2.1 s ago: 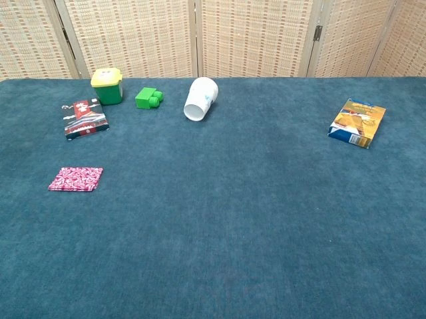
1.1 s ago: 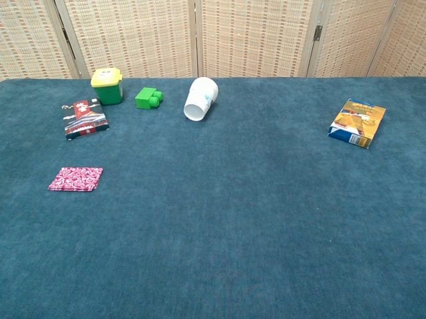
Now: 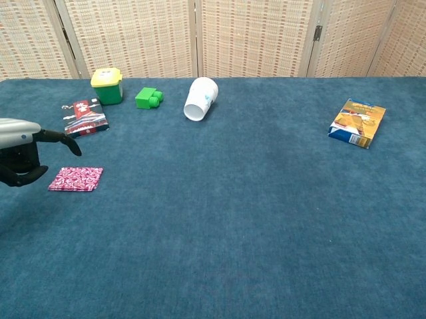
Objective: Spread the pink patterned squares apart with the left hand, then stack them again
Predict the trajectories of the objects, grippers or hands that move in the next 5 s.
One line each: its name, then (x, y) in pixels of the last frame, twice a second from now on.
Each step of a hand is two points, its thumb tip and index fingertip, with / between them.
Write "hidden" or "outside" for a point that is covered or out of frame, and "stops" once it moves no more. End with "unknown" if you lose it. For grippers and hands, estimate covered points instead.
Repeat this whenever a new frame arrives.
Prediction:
pink patterned square: (76, 179) (76, 179) (75, 180) (70, 187) (63, 201) (62, 203) (58, 212) (53, 221) stops
left robot hand: (47, 168)/(80, 155) (46, 179)/(77, 165) (46, 185)/(76, 171) (39, 194)/(71, 180) (29, 200)/(63, 186) (37, 199)/(68, 186) (32, 209)/(64, 196) (30, 205)/(61, 192) (43, 196)/(71, 184) (62, 197)/(91, 185) (57, 196)/(86, 183)

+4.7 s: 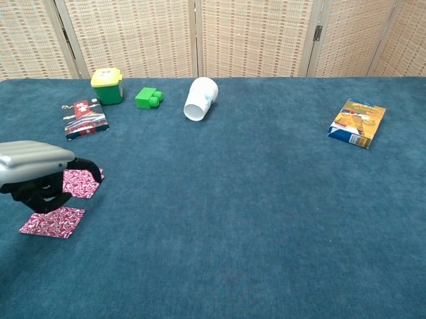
pink patterned square: (77, 184) (78, 183) (87, 188) (100, 197) (100, 197) (106, 197) (115, 197) (115, 197) (128, 195) stops
left robot hand: (70, 195)/(100, 182) (48, 196)/(76, 184) (47, 202)/(75, 189) (60, 205)/(89, 192) (46, 202)/(75, 190) (50, 207)/(79, 194) (67, 209)/(96, 196) (60, 208)/(88, 196) (71, 215)/(100, 203) (59, 194)/(85, 167) (53, 180)/(75, 141)

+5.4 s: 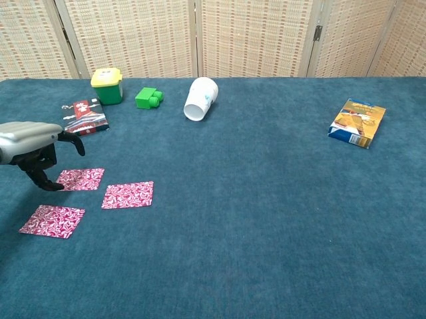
pink patterned square: (79, 179) (79, 179) (79, 179) (79, 179) (79, 177) (78, 173) (66, 179) (55, 202) (52, 217) (51, 221) (51, 222)
left robot hand: (63, 187)/(83, 155) (66, 191)/(83, 161) (69, 193)/(85, 167) (72, 192)/(87, 168) (72, 188)/(86, 167) (71, 184)/(86, 163) (58, 191)/(76, 168) (45, 216)/(67, 189) (40, 231)/(65, 202) (50, 225)/(81, 183) (81, 214)/(110, 171)

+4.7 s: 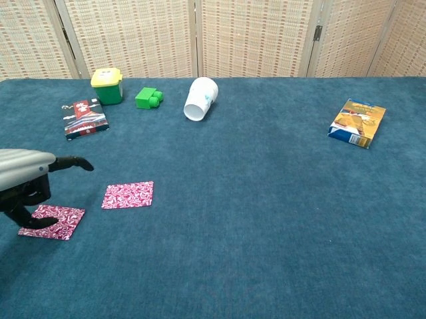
pink patterned square: (128, 195) (128, 195) (128, 195) (128, 195) (127, 197) (123, 194) (97, 194) (62, 208) (52, 215) (52, 219) (52, 221)
left robot hand: (57, 220)/(92, 169) (97, 211)/(122, 173) (112, 210)/(133, 176) (116, 212)/(135, 180) (118, 211)/(133, 184) (112, 208)/(129, 180) (82, 207)/(104, 179) (45, 219)/(70, 191) (36, 227)/(61, 198) (32, 232)/(63, 198) (20, 192)/(46, 156)

